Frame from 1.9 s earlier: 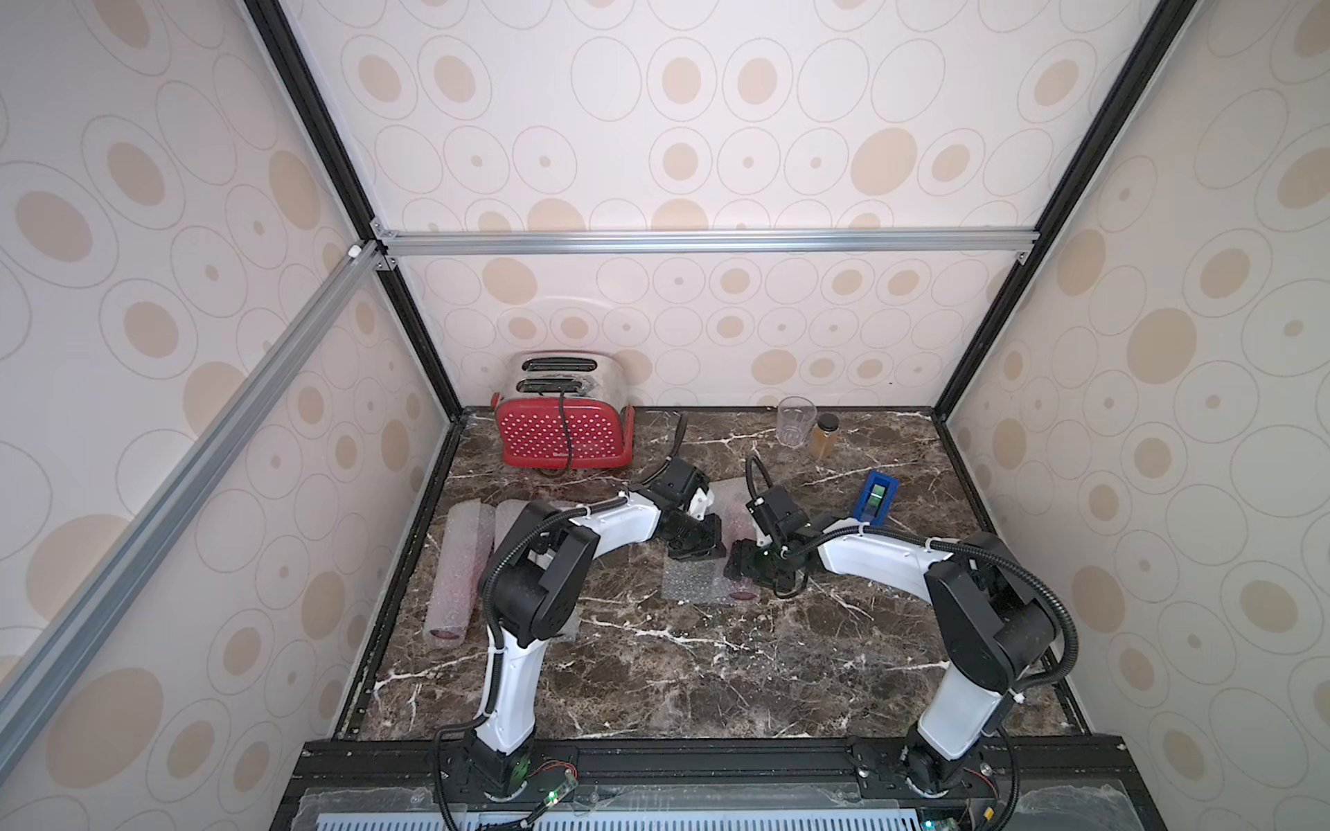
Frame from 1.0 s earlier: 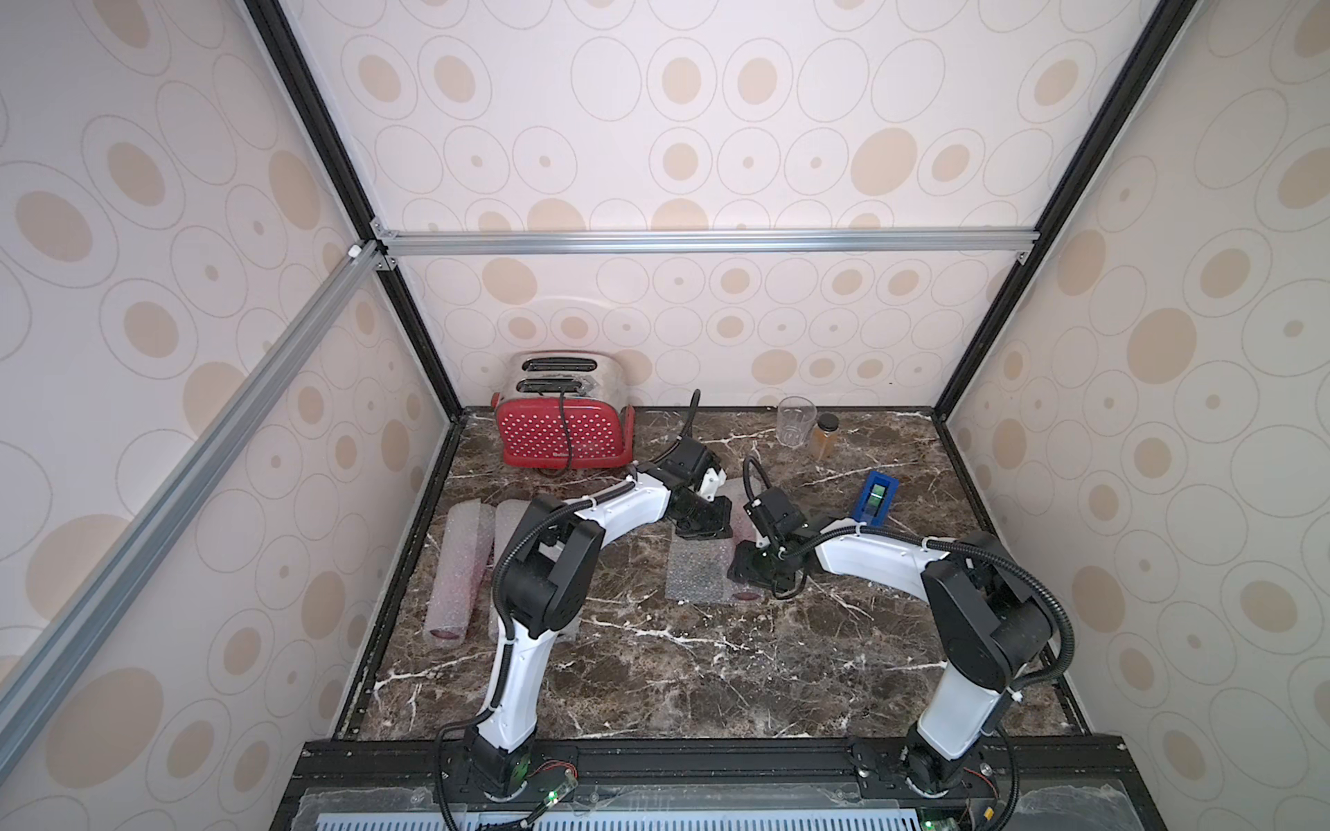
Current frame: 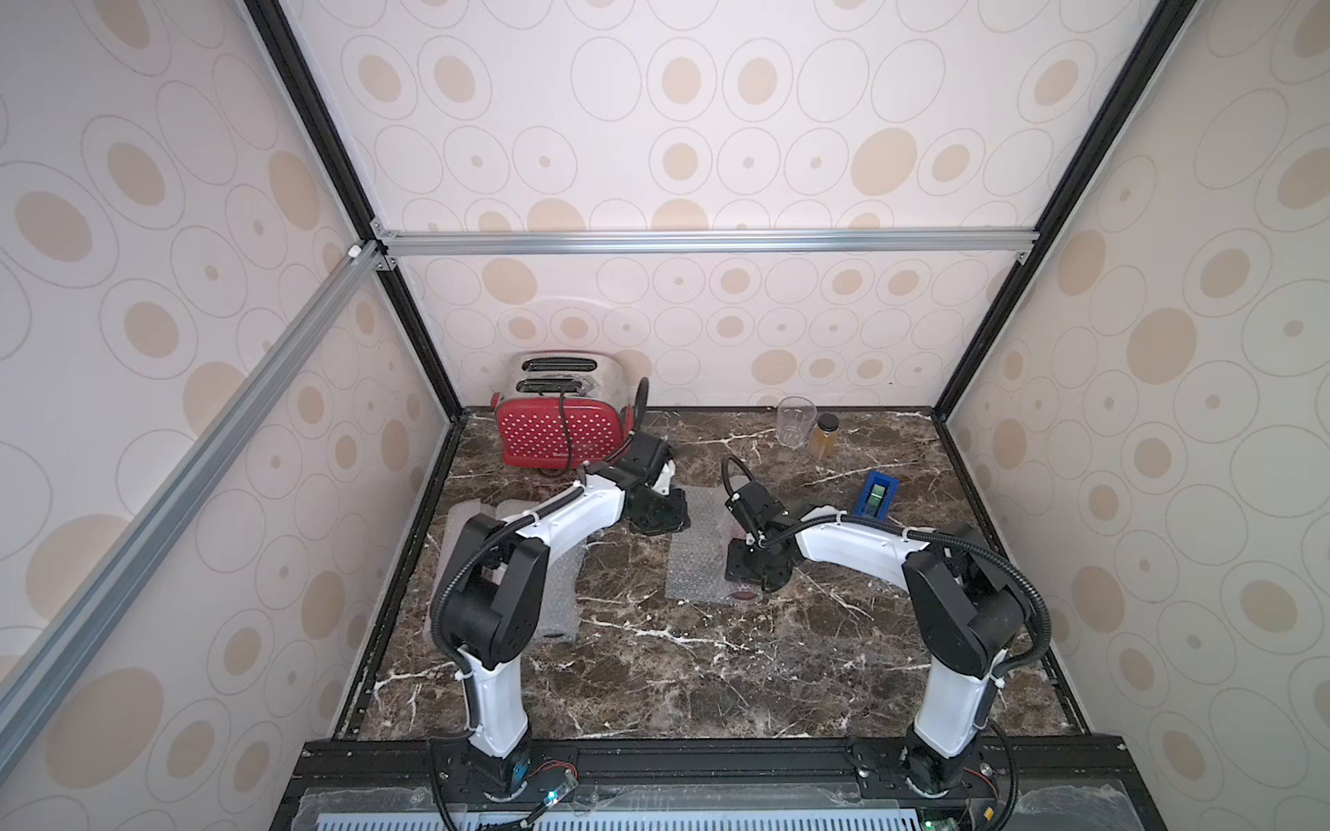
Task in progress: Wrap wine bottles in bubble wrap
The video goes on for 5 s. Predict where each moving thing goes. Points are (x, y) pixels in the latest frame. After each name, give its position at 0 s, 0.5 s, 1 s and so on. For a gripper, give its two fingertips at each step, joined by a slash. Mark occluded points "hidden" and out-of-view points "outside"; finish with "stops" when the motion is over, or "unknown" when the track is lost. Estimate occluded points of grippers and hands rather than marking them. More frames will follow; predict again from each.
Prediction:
robot's left gripper: (677, 527)/(689, 524) (666, 543)/(678, 539) (680, 542)/(680, 542) (695, 530)/(695, 530) (739, 530)/(739, 530) (711, 539)/(723, 535) (663, 545)/(683, 536) (680, 547)/(691, 542) (686, 545)/(698, 537) (691, 552)/(702, 538) (696, 539)/(704, 529)

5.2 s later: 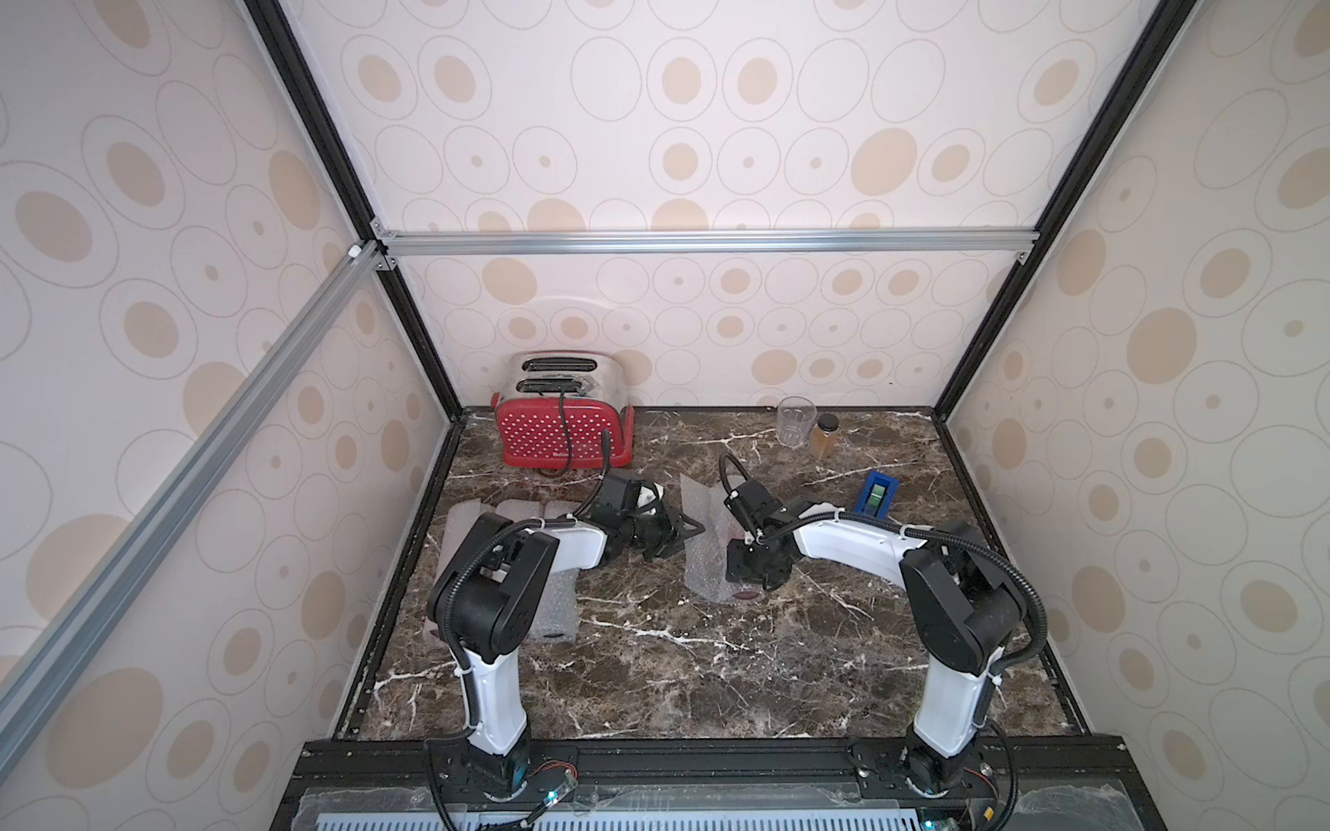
bubble wrap sheet: (719, 540) (720, 540) (740, 538) (748, 538) (753, 538) (755, 538) (756, 538) (756, 538) (755, 538) (748, 537) (741, 536)
robot's left gripper: (697, 539)/(703, 529) (701, 534)/(701, 534) (749, 537)/(749, 537) (754, 542)/(754, 542) (758, 544)/(759, 543) (758, 545)/(767, 539) (759, 544)/(771, 537) (759, 545)/(771, 537) (758, 544)/(771, 537) (745, 542)/(766, 532) (699, 543)/(729, 531)
robot's right gripper: (730, 577)/(755, 579) (730, 577)/(755, 579) (730, 577)/(755, 579) (738, 581)/(767, 582) (739, 559)/(770, 562) (761, 568)/(767, 569) (786, 582)/(787, 582) (779, 559)/(798, 565) (774, 568)/(775, 568) (761, 567)/(761, 567) (753, 564)/(753, 564)

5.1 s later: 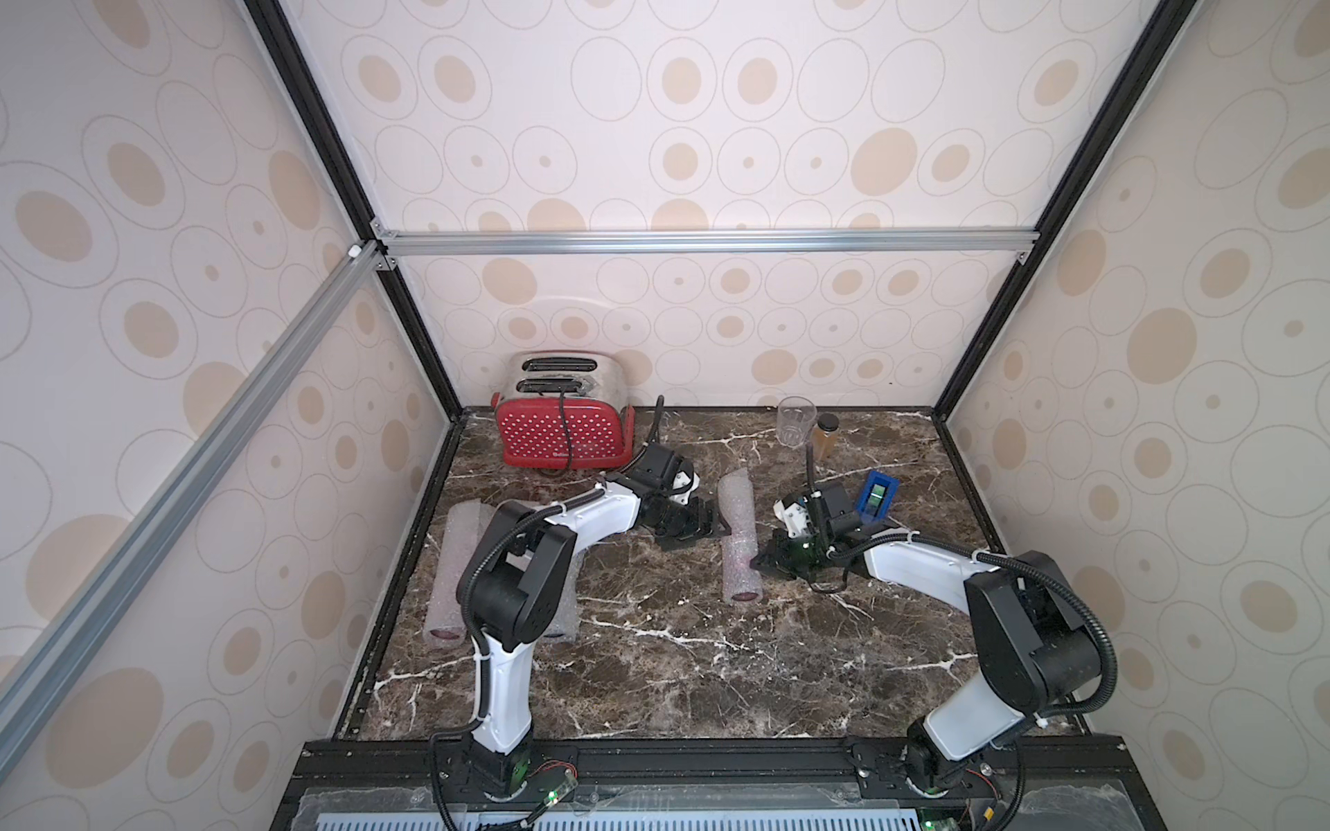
robot's right gripper: (753, 564)/(753, 564) (750, 564)/(750, 564) (748, 565)/(753, 567) (805, 528)/(820, 538) (878, 505)/(888, 521) (875, 507)/(879, 518) (870, 509)/(872, 514) (868, 512)/(868, 513) (878, 486)/(878, 486) (889, 460)/(889, 460) (890, 459)/(890, 459)

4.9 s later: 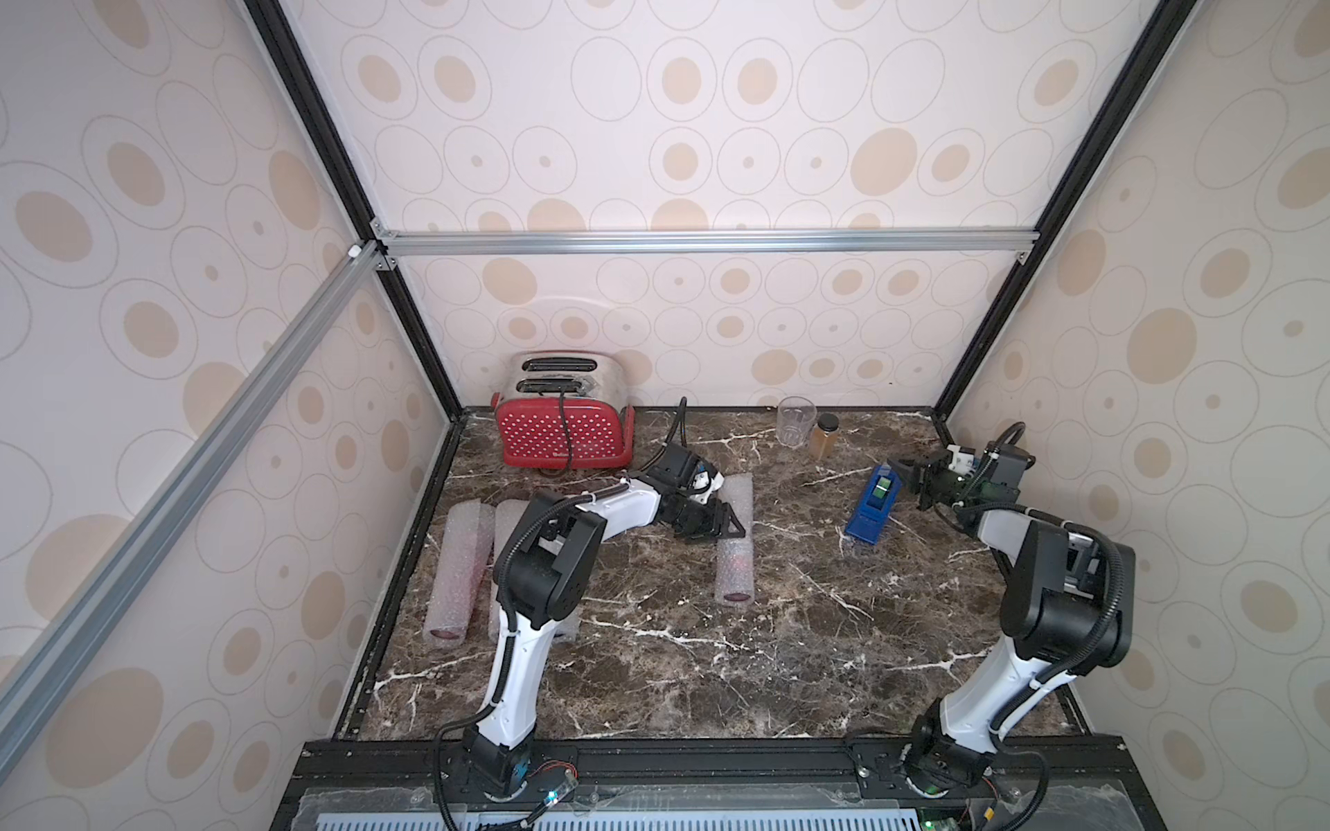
robot's right gripper: (890, 459)/(890, 459) (889, 464)/(889, 464) (893, 456)/(893, 456) (882, 489)/(882, 489) (858, 543)/(858, 543) (849, 561)/(849, 561) (799, 540)/(799, 540) (754, 540)/(754, 540) (753, 535)/(753, 536) (750, 543)/(751, 543) (753, 550)/(758, 558)

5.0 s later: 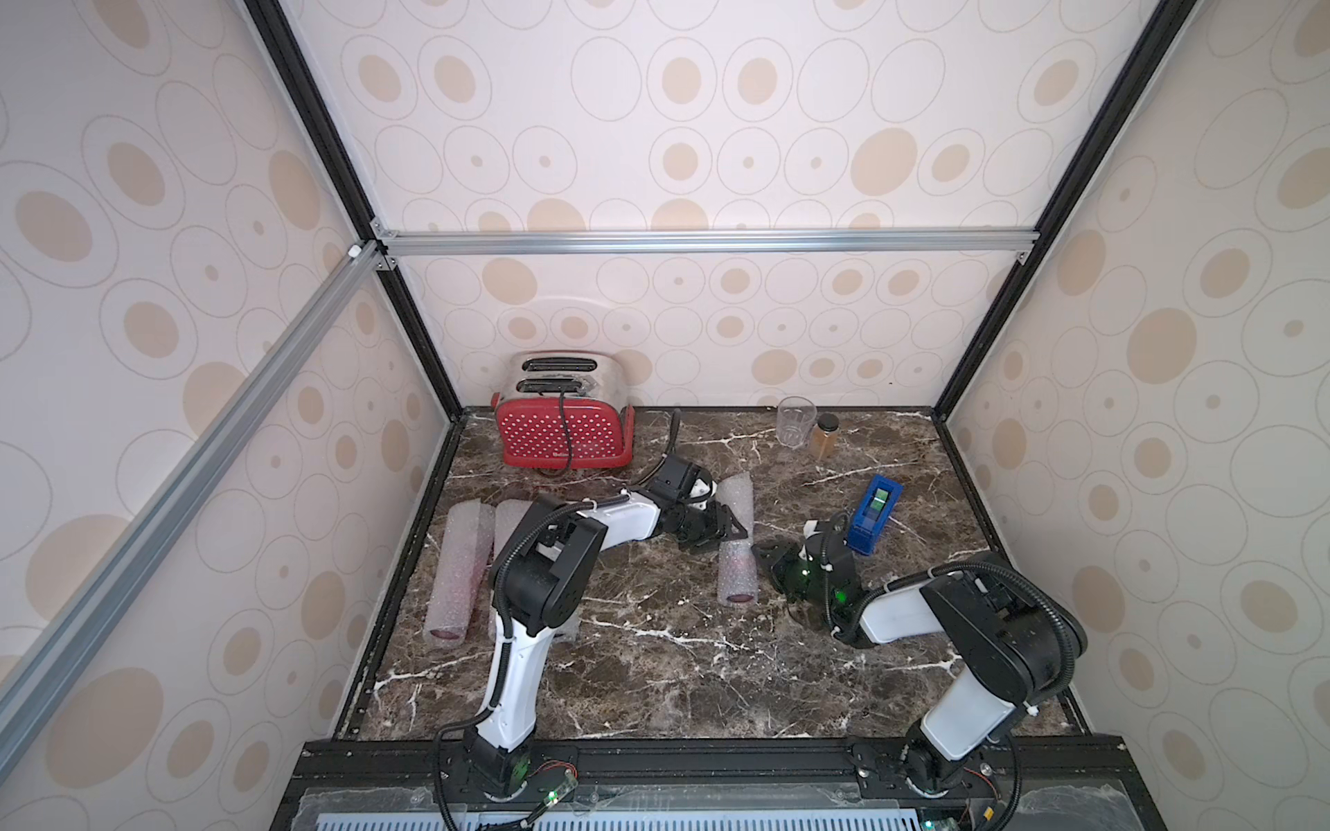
pink wine bottle: (738, 544) (738, 544) (738, 544) (733, 547) (728, 550) (723, 553) (679, 558) (635, 563) (617, 565) stops
bubble wrap sheet: (738, 538) (738, 538) (738, 538) (733, 541) (728, 544) (723, 546) (679, 552) (635, 557) (617, 559) stops
robot's left gripper: (725, 547)/(744, 537) (725, 547)/(744, 537) (725, 548)/(744, 537) (725, 548)/(743, 537) (724, 548)/(743, 537) (709, 548)/(728, 542) (634, 558)/(654, 554) (582, 548)/(627, 545) (511, 516)/(561, 519) (506, 526)/(555, 525) (498, 517)/(547, 513)
robot's right gripper: (753, 549)/(758, 557) (767, 538)/(771, 544) (753, 552)/(753, 552) (760, 548)/(760, 548) (751, 539)/(752, 539) (749, 555)/(750, 557) (703, 566)/(706, 568) (744, 526)/(780, 535) (819, 530)/(871, 525) (852, 539)/(904, 537) (847, 535)/(898, 533)

